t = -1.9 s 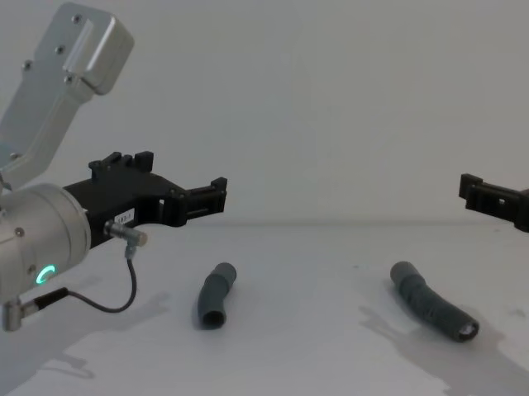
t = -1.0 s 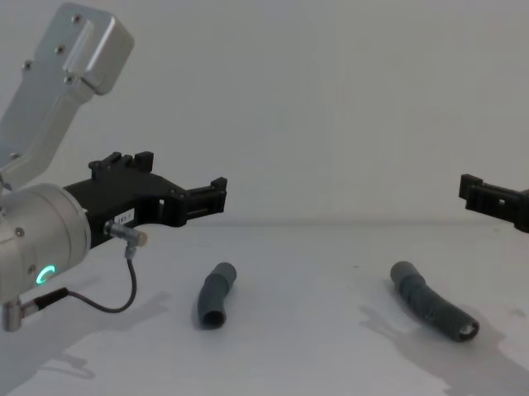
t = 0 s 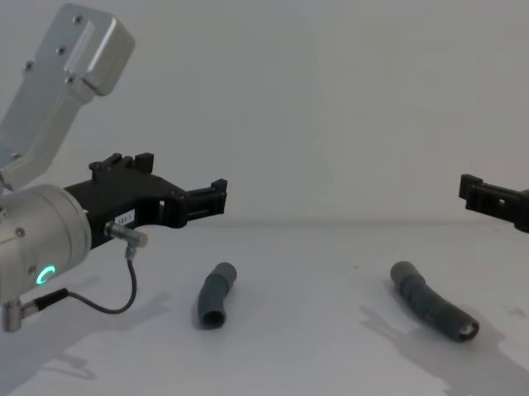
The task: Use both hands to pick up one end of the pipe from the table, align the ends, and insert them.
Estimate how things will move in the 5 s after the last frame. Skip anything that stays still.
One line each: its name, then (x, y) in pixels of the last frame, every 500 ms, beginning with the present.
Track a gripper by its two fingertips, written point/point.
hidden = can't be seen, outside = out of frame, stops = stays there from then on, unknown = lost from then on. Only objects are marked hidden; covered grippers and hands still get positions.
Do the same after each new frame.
robot's left gripper: (157, 156)/(225, 184) (162, 178)/(229, 206) (164, 213)/(233, 237) (161, 243)/(232, 258) (163, 259)/(234, 267) (167, 264)/(237, 269) (178, 264)/(246, 268) (184, 271)/(251, 276) (190, 277)/(256, 282) (198, 280)/(255, 285) (214, 283)/(240, 285)

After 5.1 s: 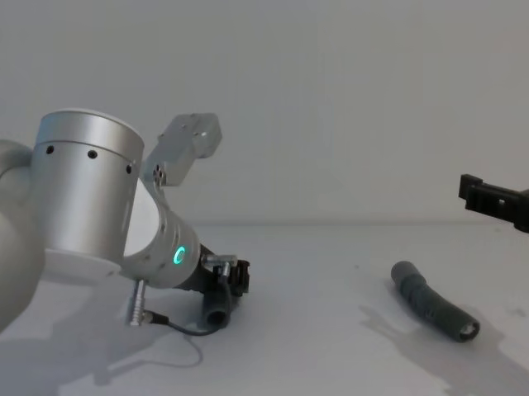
gray hose with white connector: (220, 294) (220, 294) (220, 294) (220, 294) (220, 294) (220, 294) (220, 294) (220, 294) (220, 294) (230, 286) (259, 241)
gray corrugated hose: (432, 304) (432, 304) (432, 304) (432, 304) (432, 304) (432, 304) (433, 303) (438, 300) (440, 298) (439, 296) (437, 285)
robot's left gripper: (216, 283)/(239, 285) (217, 283)/(239, 285) (216, 284)/(239, 285) (216, 284)/(239, 285) (217, 284)/(239, 285) (216, 284)/(239, 286) (217, 284)/(239, 286) (216, 284)/(239, 286) (216, 284)/(239, 286) (228, 274)/(250, 278) (261, 227)/(282, 233)
robot's right gripper: (468, 182)/outside (455, 193)/(527, 181) (432, 233)/(499, 219) (412, 268)/(475, 255) (408, 273)/(470, 258) (402, 286)/(462, 269) (394, 292)/(448, 276) (404, 289)/(432, 282) (410, 288)/(426, 284) (409, 288)/(424, 283) (405, 279)/(419, 271)

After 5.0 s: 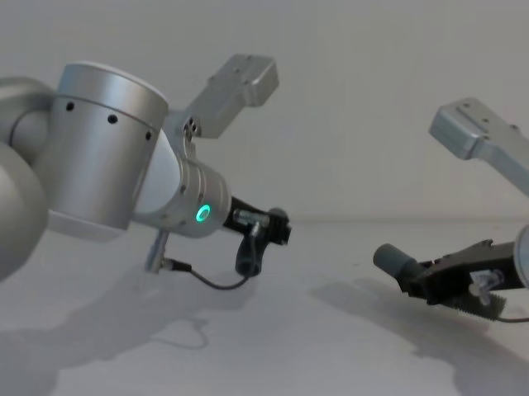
gray hose with white connector: (259, 241) (285, 215) (302, 219) (308, 234) (310, 237) (323, 232) (324, 238) (319, 237) (325, 232) (331, 233) (336, 235)
gray corrugated hose: (437, 285) (447, 268) (465, 254) (485, 243) (499, 237) (502, 237) (509, 227) (513, 233) (510, 238) (506, 233) (502, 228)
robot's left gripper: (261, 227)/(282, 233) (292, 195)/(312, 205) (315, 203)/(332, 217) (326, 228)/(338, 246) (327, 229)/(337, 248) (345, 222)/(355, 240) (343, 233)/(351, 252) (338, 230)/(347, 248) (346, 225)/(355, 243) (353, 227)/(362, 245) (359, 230)/(368, 247)
robot's right gripper: (405, 279)/(419, 271) (408, 265)/(419, 253) (430, 257)/(437, 239) (458, 247)/(461, 226) (469, 247)/(469, 222) (473, 249)/(471, 223) (483, 236)/(482, 211) (487, 244)/(486, 219) (483, 250)/(482, 225) (481, 244)/(481, 219) (476, 240)/(475, 215)

